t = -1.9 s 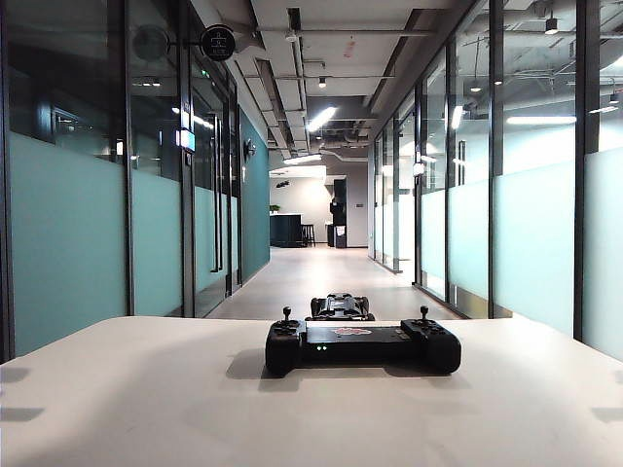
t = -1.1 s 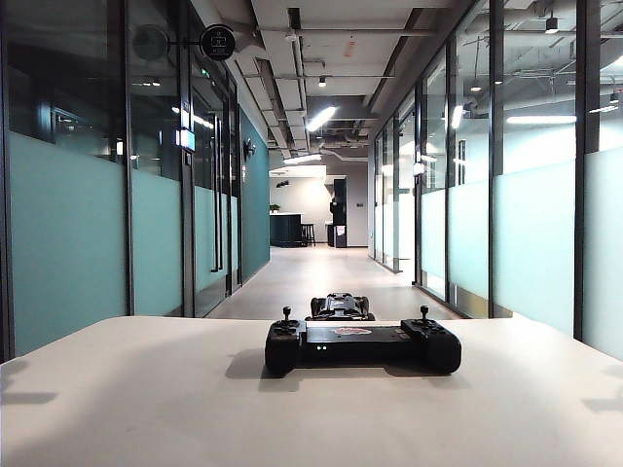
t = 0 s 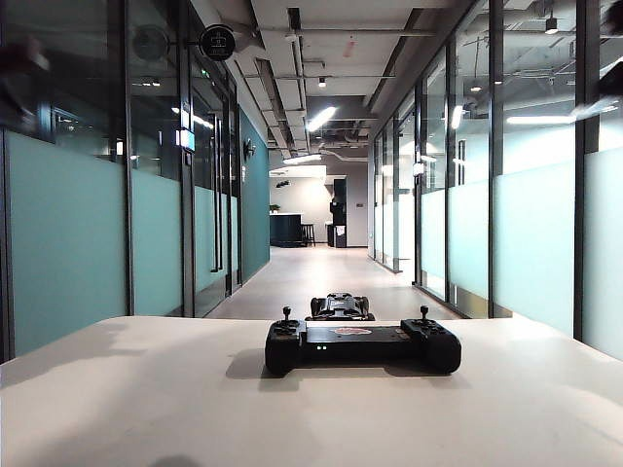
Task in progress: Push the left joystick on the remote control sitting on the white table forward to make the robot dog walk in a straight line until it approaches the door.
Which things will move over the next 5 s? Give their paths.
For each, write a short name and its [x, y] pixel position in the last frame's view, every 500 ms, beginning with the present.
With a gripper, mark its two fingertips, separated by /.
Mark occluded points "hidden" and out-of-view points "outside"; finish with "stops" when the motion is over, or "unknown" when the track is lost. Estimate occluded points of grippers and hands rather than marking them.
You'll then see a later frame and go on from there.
robot's left gripper: [30, 125]/[30, 125] [127, 159]/[127, 159] [222, 194]/[222, 194] [228, 222]/[228, 222] [231, 218]/[231, 218] [231, 218]/[231, 218] [231, 217]/[231, 217] [231, 219]/[231, 219] [240, 233]/[240, 233] [263, 270]/[263, 270] [287, 285]/[287, 285]
robot's right gripper: [599, 79]/[601, 79] [533, 159]/[534, 159] [481, 241]/[483, 241] [426, 297]/[466, 297] [415, 325]/[460, 324] [413, 331]/[457, 330] [405, 348]/[448, 347] [412, 350]/[442, 349] [421, 344]/[454, 344] stops

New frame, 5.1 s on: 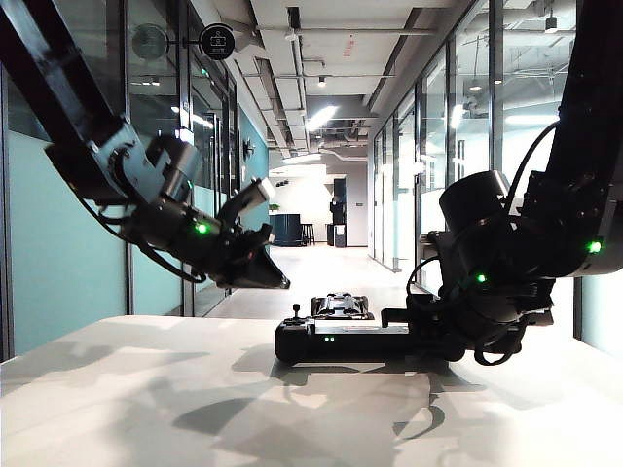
robot dog: [340, 317] [340, 317] [340, 316] [341, 315] [340, 306] [342, 289] [341, 281] [340, 271] [339, 265] stops
robot's left gripper: [292, 287]/[292, 287] [303, 302]/[303, 302] [303, 307]/[303, 307] [301, 307]/[301, 307] [301, 311]/[301, 311] [301, 311]/[301, 311] [301, 311]/[301, 311] [301, 311]/[301, 311] [305, 310]/[305, 310] [295, 262]/[295, 262] [264, 179]/[264, 179]

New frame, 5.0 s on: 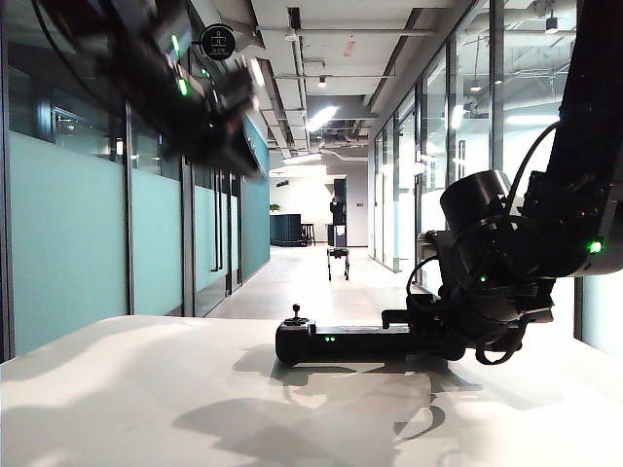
robot's left gripper: [264, 179]/[264, 179] [233, 96]/[233, 96] [214, 84]/[214, 84] [150, 78]/[150, 78] [55, 93]/[55, 93] outside outside stops
robot's right gripper: [421, 340]/[455, 340] [414, 332]/[459, 332] [441, 301]/[474, 300] [480, 261]/[482, 261] [507, 228]/[509, 228] [508, 227]/[510, 227] [510, 236]/[512, 236] [520, 227]/[522, 227] [560, 222]/[562, 222] [596, 210]/[598, 210] outside

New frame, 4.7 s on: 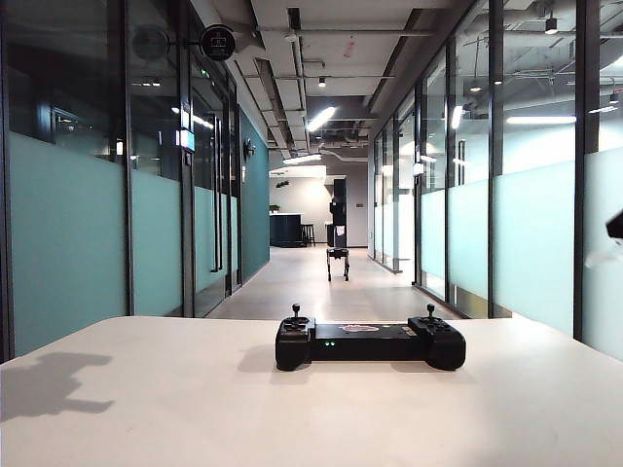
robot's right gripper: [612, 219]/[614, 219] outside outside outside outside stops

